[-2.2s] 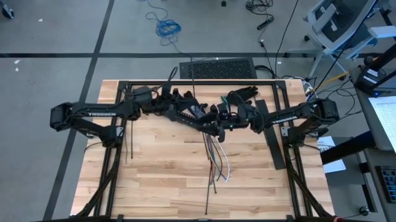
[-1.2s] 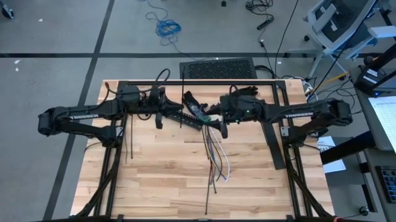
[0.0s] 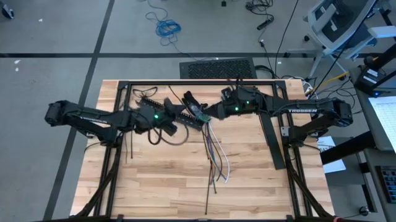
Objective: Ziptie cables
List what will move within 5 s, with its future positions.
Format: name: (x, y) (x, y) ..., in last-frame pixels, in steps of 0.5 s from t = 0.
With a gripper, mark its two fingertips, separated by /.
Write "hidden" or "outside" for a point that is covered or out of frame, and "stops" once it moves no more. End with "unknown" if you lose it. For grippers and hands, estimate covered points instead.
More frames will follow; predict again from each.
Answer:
black zip tie: (184, 105) (194, 132) (198, 143) (199, 138) (200, 139) (200, 138) (200, 138) (200, 135) (200, 135) (198, 116) (200, 103)
robot's left gripper: (187, 107)/(187, 107) (196, 130)/(196, 130) (196, 131)/(196, 131) (196, 126)/(196, 126) (197, 126)/(197, 126) (198, 126)/(198, 126) (198, 125)/(198, 125) (199, 126)/(199, 126) (199, 126)/(199, 129) (198, 132)/(199, 138) (179, 92)/(182, 95)
robot's right gripper: (203, 111)/(205, 110) (196, 99)/(199, 102) (190, 101)/(191, 103) (189, 104)/(190, 106) (188, 107)/(189, 109) (188, 107)/(189, 108) (189, 107)/(189, 107) (189, 106)/(189, 106) (189, 107)/(189, 107) (192, 92)/(192, 92) (198, 80)/(198, 80)

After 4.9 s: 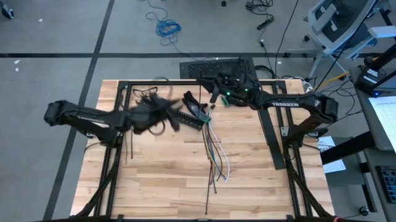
black zip tie: (200, 102) (201, 105) (200, 107) (200, 108) stops
robot's left gripper: (181, 98)/(185, 102) (191, 107)/(192, 110) (195, 101)/(197, 106) (200, 104)/(201, 109) (201, 101)/(201, 106) (201, 101)/(201, 101) (200, 102)/(200, 102) (201, 106)/(201, 106) stops
robot's right gripper: (197, 78)/(197, 78) (197, 84)/(197, 84) (195, 90)/(195, 90) (195, 89)/(195, 89) (195, 89)/(195, 89) (195, 89)/(195, 89) (195, 90)/(195, 88) stops

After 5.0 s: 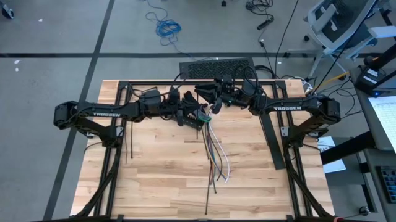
robot's left gripper: (200, 106)/(200, 106) (200, 108)/(200, 108) (203, 110)/(203, 110) (204, 107)/(204, 107) (203, 105)/(203, 105) (201, 103)/(201, 103) (201, 104)/(201, 104) (201, 103)/(201, 103) (201, 100)/(202, 104) (183, 100)/(185, 109) (188, 112)/(186, 118)
robot's right gripper: (195, 88)/(196, 86) (195, 88)/(196, 86) (195, 88)/(196, 87) (195, 88)/(196, 87) (195, 88)/(196, 87) (195, 88)/(196, 87) (195, 88)/(196, 87) (195, 88)/(195, 88) (195, 88)/(195, 88) (200, 76)/(200, 76) (199, 77)/(199, 77)

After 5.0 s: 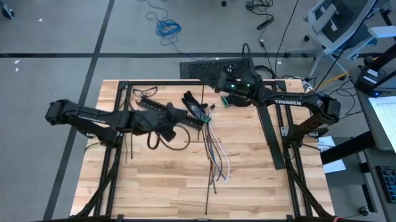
black zip tie: (202, 107) (200, 116) (197, 120) (196, 120) (197, 120) (197, 120) (196, 119) (197, 115) (199, 111) stops
robot's left gripper: (188, 112)/(186, 118) (192, 124)/(189, 127) (198, 136)/(195, 138) (200, 145)/(198, 148) (200, 144)/(197, 147) (200, 144)/(197, 147) (198, 144)/(198, 145) (200, 133)/(200, 133) (203, 128)/(203, 128) (200, 116)/(200, 116) (200, 113)/(200, 113)
robot's right gripper: (199, 77)/(199, 77) (195, 87)/(195, 87) (194, 90)/(194, 90) (194, 88)/(194, 88) (194, 88)/(194, 88) (193, 89)/(193, 89) (194, 88)/(194, 88) (193, 93)/(193, 93) (194, 96)/(194, 96) (198, 99)/(198, 99) (197, 100)/(197, 100)

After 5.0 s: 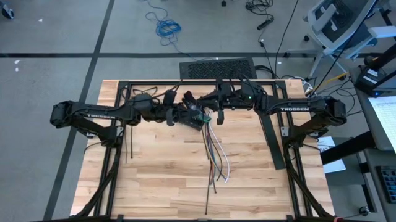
robot's left gripper: (200, 113)/(200, 113) (197, 112)/(197, 112) (201, 116)/(201, 116) (201, 108)/(201, 108) (201, 108)/(201, 108) (198, 103)/(198, 103) (200, 109)/(200, 109) stops

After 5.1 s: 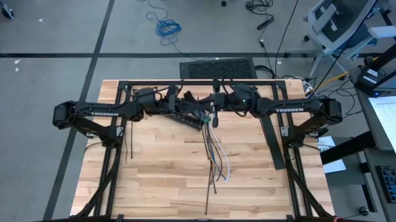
robot's left gripper: (201, 106)/(201, 106) (201, 106)/(201, 106) (200, 103)/(200, 103) (201, 105)/(200, 104) (201, 106)/(200, 105) (201, 109)/(200, 108) (202, 113)/(201, 113) (198, 108)/(197, 109) (190, 100)/(190, 102) (193, 104)/(193, 105) (198, 106)/(197, 106)
robot's right gripper: (193, 103)/(193, 103) (193, 107)/(193, 107) (193, 106)/(193, 106) (193, 106)/(193, 106) (193, 104)/(193, 104) (194, 102)/(194, 102) (194, 98)/(194, 98) (194, 98)/(194, 98) (194, 103)/(194, 103) (193, 115)/(193, 115) (193, 117)/(193, 117)

